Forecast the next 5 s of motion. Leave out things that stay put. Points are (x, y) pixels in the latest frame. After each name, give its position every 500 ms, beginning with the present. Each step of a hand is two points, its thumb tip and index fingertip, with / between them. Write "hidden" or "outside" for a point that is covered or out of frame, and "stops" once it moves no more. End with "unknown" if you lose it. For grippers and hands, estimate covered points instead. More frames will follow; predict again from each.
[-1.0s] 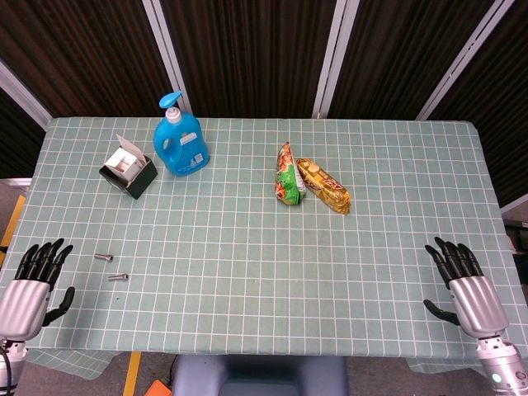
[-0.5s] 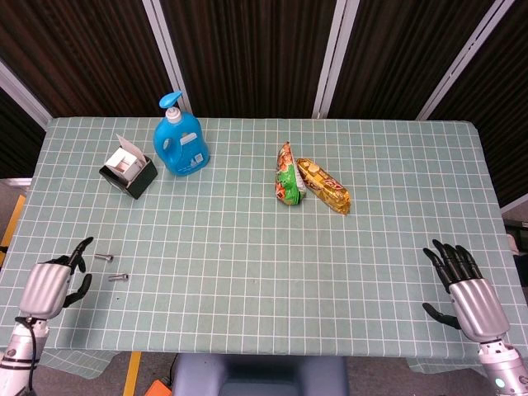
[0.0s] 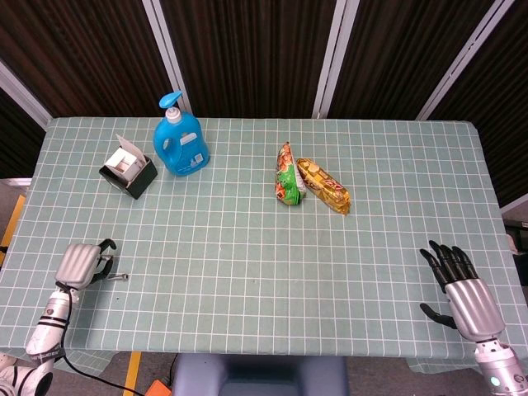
silver metal bolt: (103, 257) (103, 257) (103, 256) (105, 254) (109, 253) (110, 256) (104, 255) (97, 255) hidden hidden (87, 259)
left hand: (111, 259)/(115, 247) (103, 259)/(106, 249) (101, 258)/(103, 251) (100, 256)/(100, 250) (103, 255)/(103, 250) (104, 257)/(104, 252) (99, 257)/(100, 250) (91, 257)/(93, 247) (83, 257)/(84, 248) (89, 258)/(98, 246) (118, 274)/(125, 259)
right hand: (421, 304)/(420, 249) (422, 306)/(422, 251) (421, 307)/(421, 252) (420, 309)/(419, 253) (420, 309)/(419, 253) (420, 309)/(419, 253) (420, 310)/(419, 255) (421, 312)/(419, 256) stops

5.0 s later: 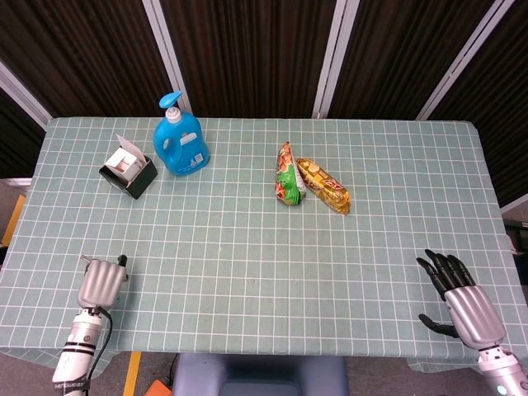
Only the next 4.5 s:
left hand: (118, 274)/(125, 259) (116, 276)/(117, 262) (108, 281)/(109, 268) (111, 283)/(111, 272) (111, 281)/(111, 274) (111, 280)/(111, 274) (112, 279)/(111, 273) (117, 279)/(116, 272) (123, 277)/(122, 269) (118, 275)/(121, 256)

